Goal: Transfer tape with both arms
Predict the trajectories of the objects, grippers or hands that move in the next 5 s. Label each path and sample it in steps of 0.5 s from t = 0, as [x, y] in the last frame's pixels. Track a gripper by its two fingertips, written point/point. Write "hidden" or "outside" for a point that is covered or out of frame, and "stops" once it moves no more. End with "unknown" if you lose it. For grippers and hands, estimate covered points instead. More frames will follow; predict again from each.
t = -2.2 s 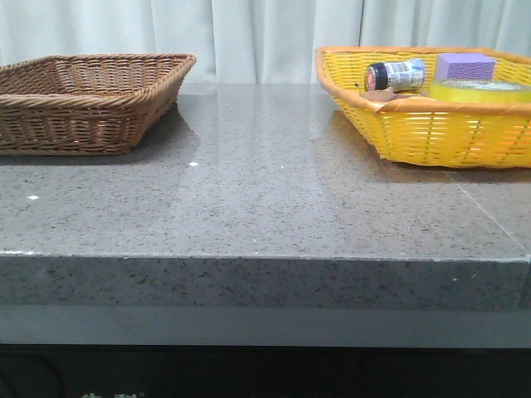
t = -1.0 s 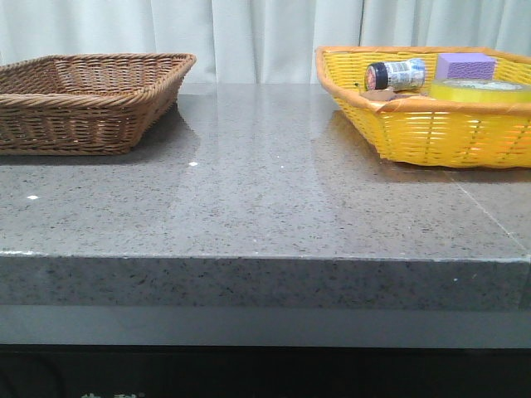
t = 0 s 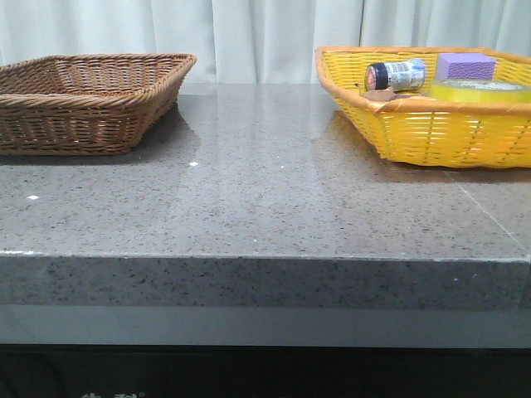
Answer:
yellow tape roll: [482, 109] [482, 109] [482, 109] [482, 109] [482, 109] [482, 107] [485, 70] [489, 17] hidden [234, 107] [246, 143]
robot's right gripper: outside outside outside outside [507, 66]/outside [489, 106]/[523, 111] [500, 102]/[518, 104] outside outside [249, 120]/[259, 111] [242, 103]/[266, 85]

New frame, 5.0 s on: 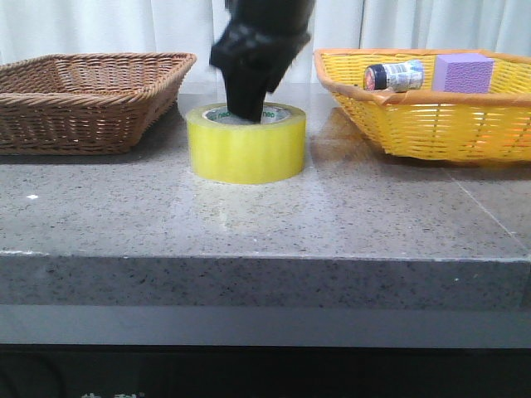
yellow tape roll: [246, 143] [246, 143] [246, 143] [246, 143] [246, 143] [246, 143] [235, 138] [215, 82] [145, 1] [61, 33] [69, 88]
robot's left gripper: outside outside outside outside [205, 30]/[219, 54] [234, 128]/[244, 150] [242, 155]/[248, 168] [245, 87]/[252, 94] outside [87, 32]/[102, 32] [97, 93]/[116, 95]
robot's right gripper: [242, 101]/[266, 84] outside outside outside stops

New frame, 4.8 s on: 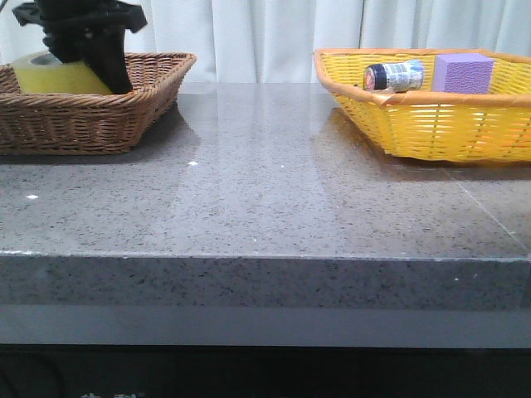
yellow tape roll: [66, 82] [75, 97] stops
robot's left gripper: [98, 86]/[112, 88] [88, 76]/[115, 79] outside outside outside outside outside outside stops

